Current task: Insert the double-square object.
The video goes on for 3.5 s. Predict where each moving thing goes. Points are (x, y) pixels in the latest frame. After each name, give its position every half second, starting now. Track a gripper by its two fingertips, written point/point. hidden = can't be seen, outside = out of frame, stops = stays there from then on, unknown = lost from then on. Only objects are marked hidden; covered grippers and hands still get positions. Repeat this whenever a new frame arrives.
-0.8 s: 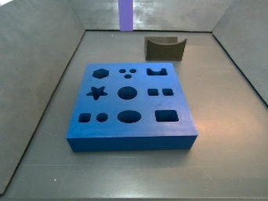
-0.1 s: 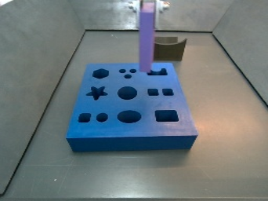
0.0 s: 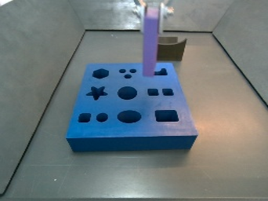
purple double-square peg: (150, 41) (160, 55) (168, 66) (167, 67) (166, 69) (165, 71) (166, 72) (162, 78)
gripper: (162, 30)/(140, 29) (176, 55)/(155, 53) (180, 60)/(162, 55) (177, 62)/(163, 54) (171, 68)/(164, 57) (171, 71)/(168, 59) (168, 70)/(166, 59) (166, 81)/(163, 71)

